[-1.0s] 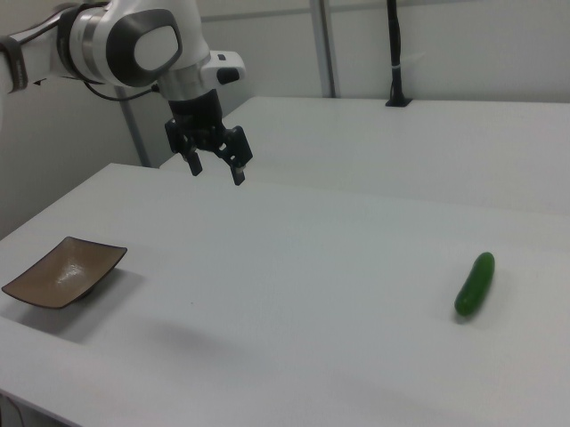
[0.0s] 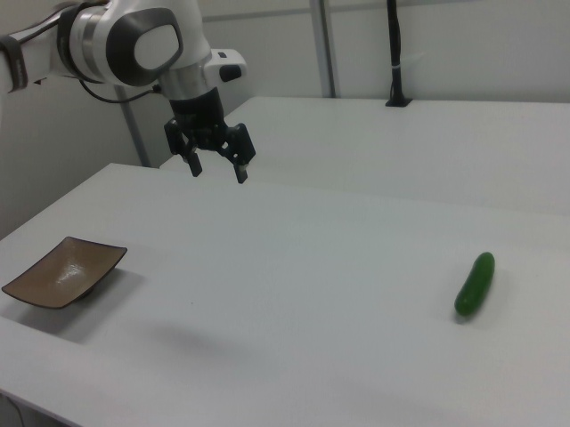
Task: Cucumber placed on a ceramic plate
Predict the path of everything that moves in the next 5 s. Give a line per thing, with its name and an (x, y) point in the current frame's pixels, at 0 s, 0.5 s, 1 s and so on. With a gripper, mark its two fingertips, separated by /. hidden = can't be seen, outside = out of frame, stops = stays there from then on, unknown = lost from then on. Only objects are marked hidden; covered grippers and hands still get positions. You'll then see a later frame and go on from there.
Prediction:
green cucumber: (476, 284) (476, 284) (476, 284) (476, 284) (476, 284) (476, 284) (476, 284) (465, 271) (436, 236) (407, 202) (342, 183)
gripper: (241, 181)/(200, 175) (272, 185)/(223, 187) (313, 199)/(265, 200) (379, 211)/(332, 210) (439, 220)/(393, 218) (481, 249)/(437, 244) (496, 279)/(453, 271) (493, 289)/(465, 283) (489, 286)/(470, 282) (476, 240)/(456, 238) (358, 169)/(338, 167)

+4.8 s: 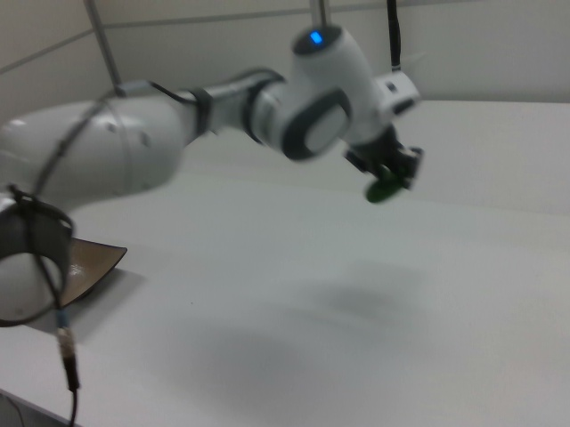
green cucumber: (390, 182) (279, 185) (169, 187) (64, 192) (60, 229) (59, 257) (63, 270) (66, 281) stops
gripper: (413, 188)/(393, 186) (283, 172)/(263, 170) (161, 181)/(143, 178) (79, 200)/(63, 196) (67, 238)/(54, 235) (70, 268)/(56, 266) (75, 280)/(54, 276) (83, 265)/(55, 259) (95, 223)/(69, 217) (126, 195)/(104, 184) (180, 186)/(149, 177)

